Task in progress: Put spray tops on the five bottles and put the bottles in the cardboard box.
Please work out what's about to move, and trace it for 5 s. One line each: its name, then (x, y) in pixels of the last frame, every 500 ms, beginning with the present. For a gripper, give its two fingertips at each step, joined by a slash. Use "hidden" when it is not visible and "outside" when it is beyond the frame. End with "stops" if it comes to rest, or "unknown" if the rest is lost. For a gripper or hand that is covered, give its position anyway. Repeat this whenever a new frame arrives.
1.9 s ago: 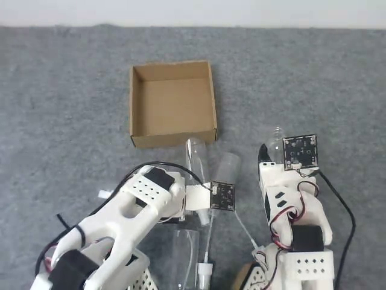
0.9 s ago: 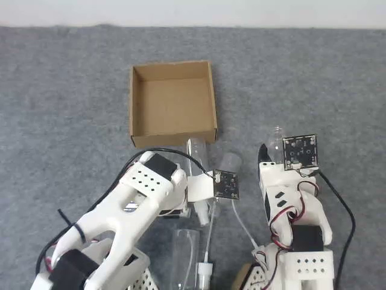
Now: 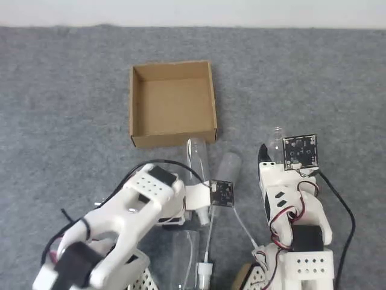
clear plastic bottle: (278, 152) (278, 152) (278, 152) (278, 152) (278, 152) (278, 152) (278, 152) (278, 152) (274, 151) (268, 150) (264, 149)
white spray top with tube: hidden hidden hidden hidden hidden hidden hidden hidden (189, 155) (181, 151) (168, 146)
left gripper: (172, 202)/(175, 213) (173, 199)/(176, 208) (174, 195)/(177, 204) (175, 187)/(179, 196) (178, 177)/(183, 184) (182, 167)/(189, 174) (186, 161)/(194, 167) (192, 151)/(202, 158) (193, 141)/(205, 147) (181, 135)/(196, 137) (162, 130)/(179, 129)
right gripper: (264, 144)/(292, 141) (264, 144)/(292, 141) (264, 144)/(292, 141) (264, 144)/(292, 141) (264, 144)/(292, 141) (264, 144)/(292, 141) (264, 144)/(292, 141) (264, 142)/(292, 140) (259, 142)/(287, 140) (253, 142)/(281, 139) (248, 141)/(276, 138)

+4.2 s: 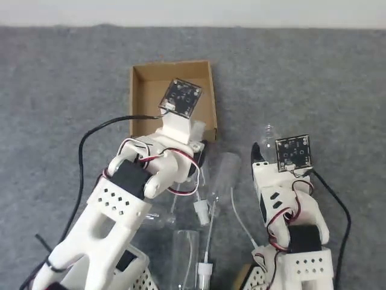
clear plastic bottle: (271, 150) (267, 149) (262, 148) (258, 147) (253, 148) (247, 149) (241, 150) (235, 151) (219, 160) (217, 161) (214, 163)
white spray top with tube: (189, 155) (176, 149) (162, 143) (148, 138) (143, 136) (137, 134) (126, 130) (115, 127) (116, 127) (121, 126) (126, 121)
clear plastic bottle: (197, 166) (197, 166) (197, 166) (197, 166) (197, 166) (196, 166) (194, 166) (191, 167) (181, 169) stops
clear plastic bottle: (224, 181) (224, 181) (224, 181) (224, 181) (224, 181) (223, 181) (219, 181) (216, 181) (207, 182) stops
white spray top with tube: (199, 199) (199, 199) (199, 199) (199, 199) (199, 199) (198, 199) (196, 200) (193, 200) (184, 202) stops
left gripper: (192, 138)/(206, 142) (173, 133)/(189, 134) (155, 128)/(172, 125) (136, 123)/(156, 117) (129, 123)/(148, 116) (120, 122)/(139, 114) (110, 120)/(120, 110) (99, 118)/(102, 106) (100, 118)/(103, 106) (104, 116)/(110, 105) (108, 111)/(117, 101)
right gripper: (256, 142)/(283, 140) (251, 141)/(279, 138) (246, 141)/(274, 137) (242, 140)/(270, 136) (236, 142)/(263, 136) (230, 143)/(256, 136) (224, 146)/(250, 138) (218, 149)/(244, 140) (202, 161)/(226, 145) (200, 162)/(223, 143) (196, 163)/(218, 144)

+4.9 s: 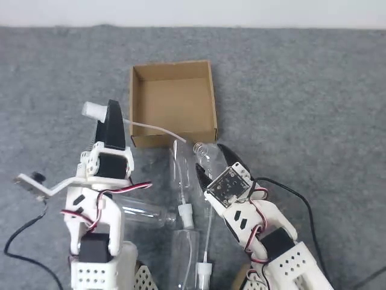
clear plastic bottle: (214, 163) (214, 163) (215, 163) (215, 163) (215, 162) (216, 162) (216, 162) (218, 162) (218, 162) (218, 160) (217, 155)
white spray top with tube: (124, 120) (137, 124) (151, 128) (164, 132) (173, 137) (183, 143) (193, 149) (203, 152) (203, 153) (203, 150) (203, 144)
left gripper: (105, 111)/(113, 100) (119, 115)/(130, 104) (134, 119)/(148, 109) (148, 123)/(165, 114) (158, 128)/(175, 120) (168, 134)/(187, 128) (179, 141)/(202, 138) (182, 146)/(213, 146) (164, 139)/(193, 133) (150, 132)/(176, 122) (139, 127)/(165, 115)
right gripper: (196, 163)/(218, 144) (196, 163)/(218, 144) (196, 163)/(218, 144) (196, 163)/(218, 144) (197, 163)/(219, 143) (198, 163)/(220, 143) (198, 162)/(220, 143) (199, 162)/(221, 143) (199, 162)/(221, 143) (199, 159)/(222, 140) (197, 152)/(222, 134)

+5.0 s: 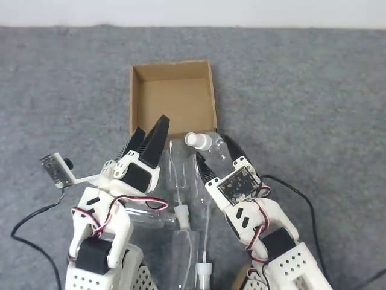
clear plastic bottle: (217, 155) (217, 155) (216, 155) (216, 154) (214, 151) (212, 143) (222, 138) (224, 138) stops
white spray top with tube: (203, 144) (202, 144) (201, 144) (203, 144) (207, 147) (216, 151) (223, 144) stops
left gripper: (139, 127)/(165, 115) (150, 131)/(177, 121) (161, 135)/(189, 127) (155, 134)/(180, 123) (169, 139)/(195, 132) (178, 143)/(207, 141) (158, 135)/(186, 129) (123, 123)/(146, 114) (80, 124)/(85, 121) (67, 137)/(72, 134) (62, 147)/(66, 145)
right gripper: (197, 152)/(222, 134) (196, 152)/(221, 134) (195, 152)/(219, 134) (195, 152)/(219, 134) (195, 152)/(219, 134) (197, 150)/(222, 133) (208, 145)/(233, 128) (210, 144)/(236, 128) stops

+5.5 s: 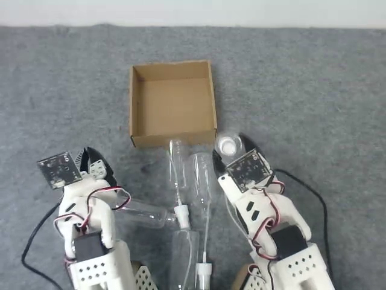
clear plastic bottle: (230, 146) (232, 120) (211, 106) (187, 96) (174, 87) (163, 82) (151, 77) (146, 75) stops
white spray top with tube: (228, 146) (235, 128) (213, 112) (186, 96) (169, 80) (157, 73) (144, 65) (139, 61) (137, 58) (139, 57) (142, 56)
right gripper: (214, 149)/(240, 133) (215, 127)/(245, 109) (194, 114)/(223, 94) (171, 102)/(197, 82) (158, 89)/(182, 73) (147, 84)/(169, 67) (135, 78)/(157, 62) (130, 76)/(153, 60) (129, 74)/(152, 59) (132, 76)/(156, 61) (137, 82)/(162, 66)

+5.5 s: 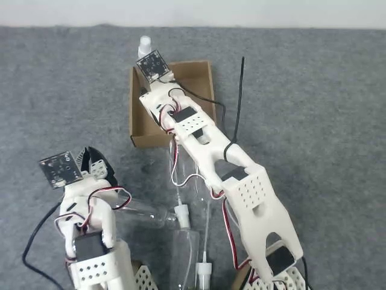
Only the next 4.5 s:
right gripper: (141, 88)/(168, 71) (152, 91)/(177, 74) (165, 92)/(192, 76) (179, 104)/(206, 87) (198, 121)/(226, 106) (218, 158)/(247, 142) (221, 180)/(249, 163) (208, 181)/(235, 164) (196, 183)/(221, 165) (191, 181)/(216, 166)

